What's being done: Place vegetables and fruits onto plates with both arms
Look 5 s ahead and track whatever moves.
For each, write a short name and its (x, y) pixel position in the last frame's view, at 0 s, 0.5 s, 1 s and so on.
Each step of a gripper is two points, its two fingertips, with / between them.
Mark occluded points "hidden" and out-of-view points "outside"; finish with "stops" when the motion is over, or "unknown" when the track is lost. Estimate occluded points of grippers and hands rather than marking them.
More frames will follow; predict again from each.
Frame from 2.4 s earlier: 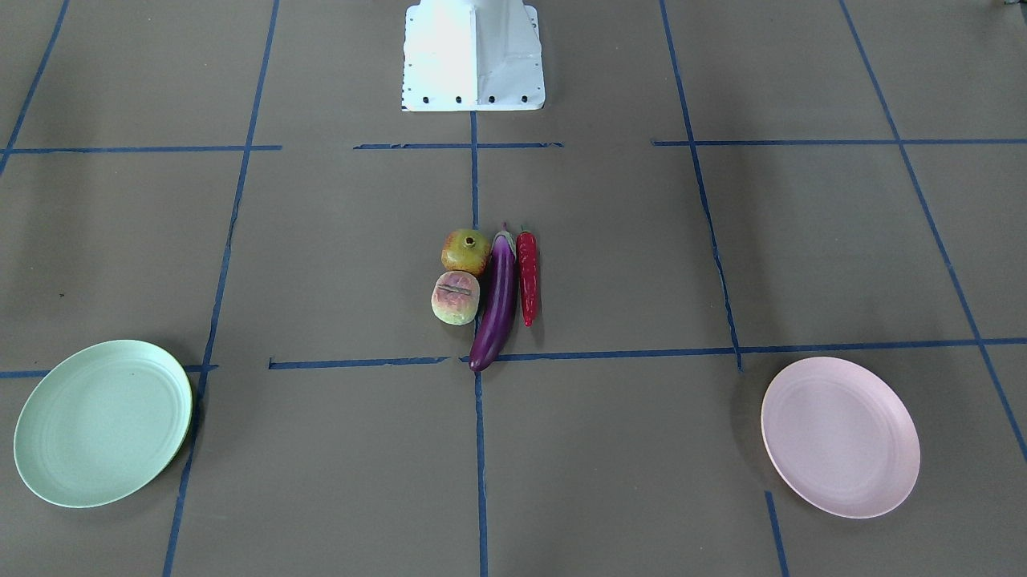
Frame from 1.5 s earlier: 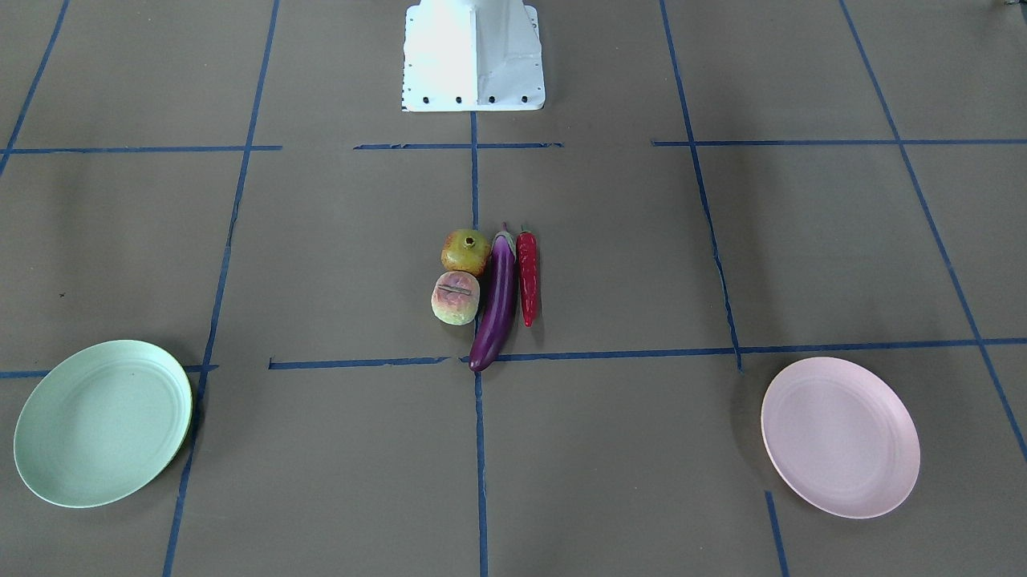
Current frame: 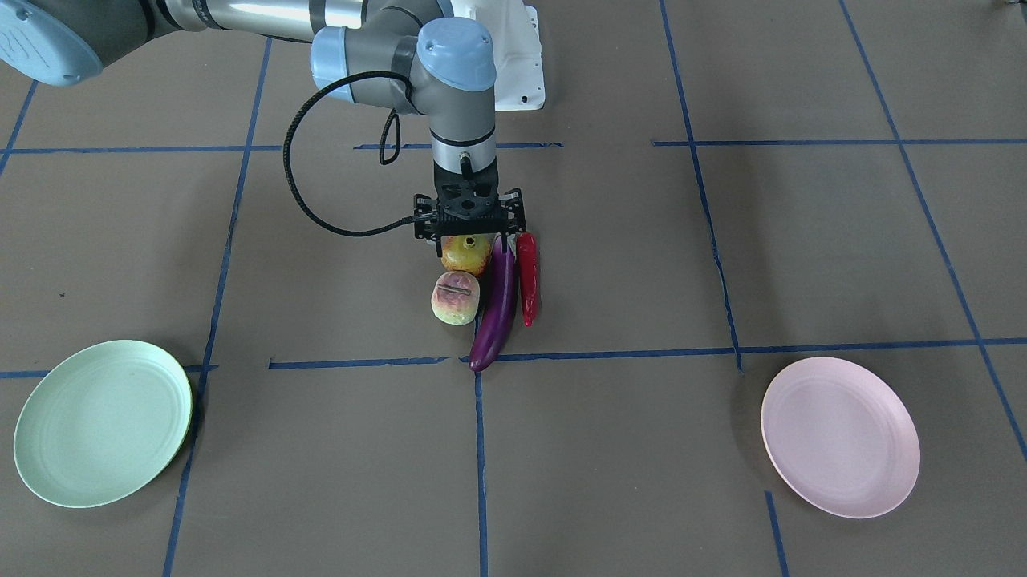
yellow-green pomegranate: (465, 252) (465, 252) (448, 248) (429, 244) (320, 293) (160, 373) (104, 398) stops
robot's right gripper: (503, 252)/(444, 256) (499, 258)/(442, 260) (493, 256)/(443, 257) (481, 231)/(428, 232) (345, 297)/(283, 307) (170, 379)/(108, 399) (119, 391)/(60, 411) (143, 383)/(74, 408) (309, 346)/(240, 363) (483, 296)/(419, 301) (499, 296)/(439, 298)

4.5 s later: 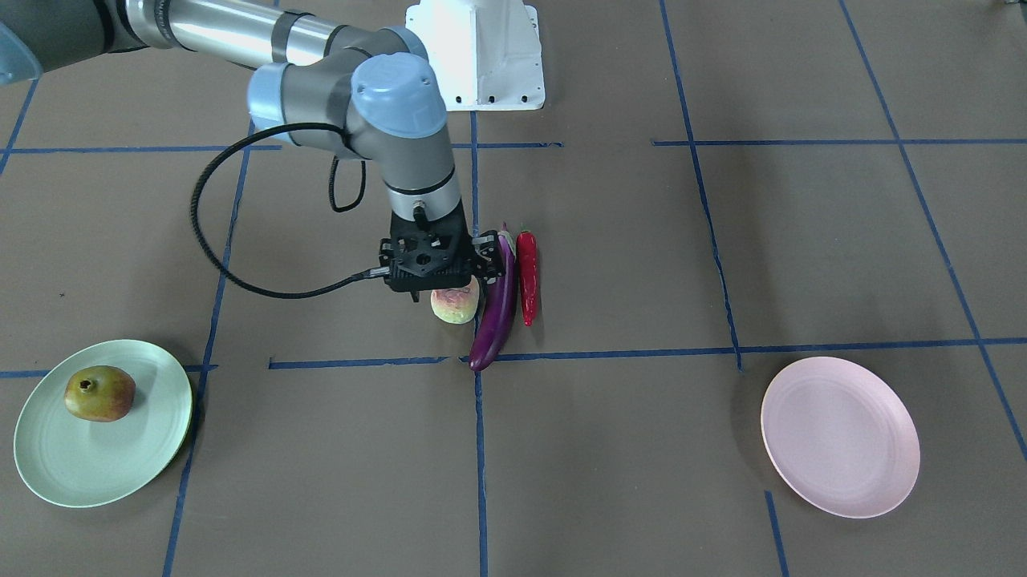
pale pink peach: (456, 297) (456, 297) (454, 295) (453, 293) (378, 323) (260, 373) (155, 417) (153, 421) (151, 424) stops
robot's right gripper: (481, 297)/(418, 301) (499, 296)/(439, 298) (487, 298)/(430, 299) (479, 295)/(426, 297) (472, 299)/(423, 301) (355, 357)/(296, 369) (179, 407)/(117, 432) (160, 415)/(92, 444) (144, 418)/(71, 447) outside outside

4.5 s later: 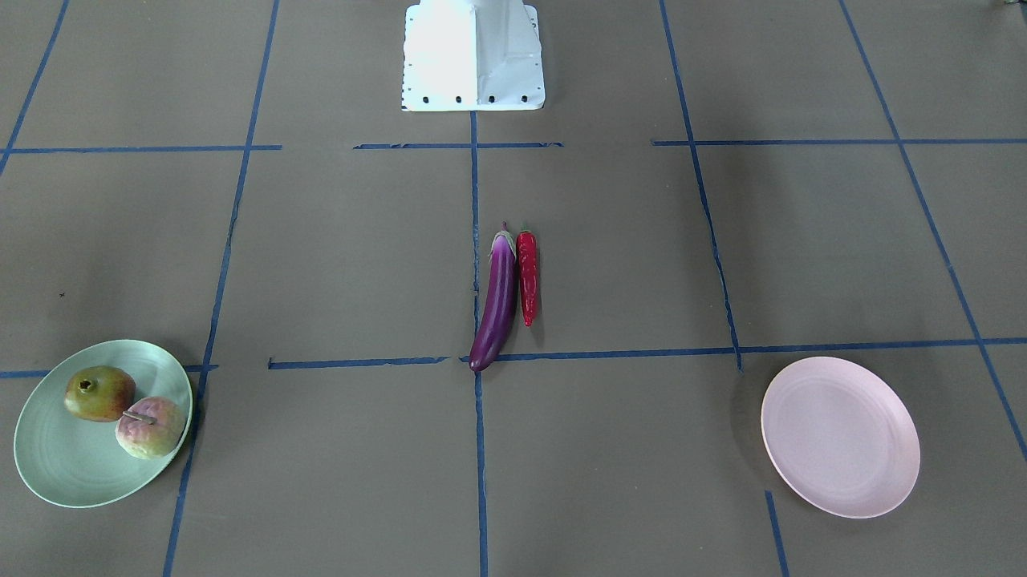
purple eggplant: (499, 300) (499, 300) (499, 300) (499, 300) (499, 300) (499, 300) (499, 300) (512, 310) (561, 349) (645, 383) (755, 412)
robot's left gripper: outside outside (1019, 244)/(949, 230) (758, 239)/(698, 222) (587, 246)/(529, 245) (528, 268)/(486, 270) (523, 269)/(483, 272) (514, 272)/(484, 274) (526, 290)/(510, 291) (701, 353)/(683, 356) (854, 399)/(839, 400)

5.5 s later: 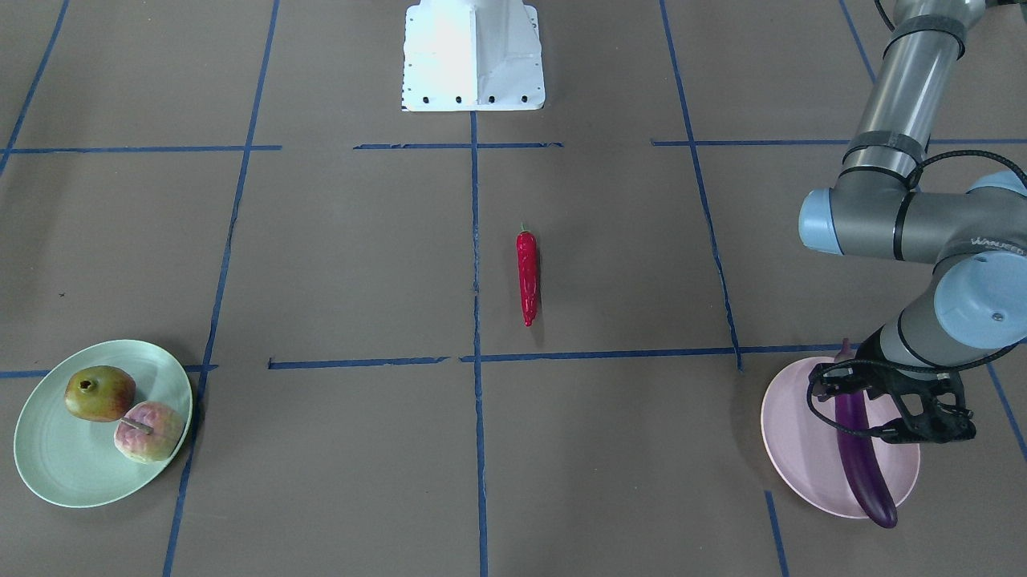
red chili pepper: (528, 276) (528, 276) (528, 276) (528, 276) (528, 276) (557, 298) (599, 327) (687, 370) (775, 413) (812, 431) (813, 431)
robot's left gripper: (867, 393)/(825, 395) (833, 363)/(768, 366) (645, 288)/(586, 295) (560, 245)/(509, 251) (548, 240)/(507, 245) (540, 253)/(523, 255) (609, 294)/(591, 297) (784, 352)/(763, 353) (838, 380)/(816, 380) (916, 370)/(849, 364) outside/(978, 269)

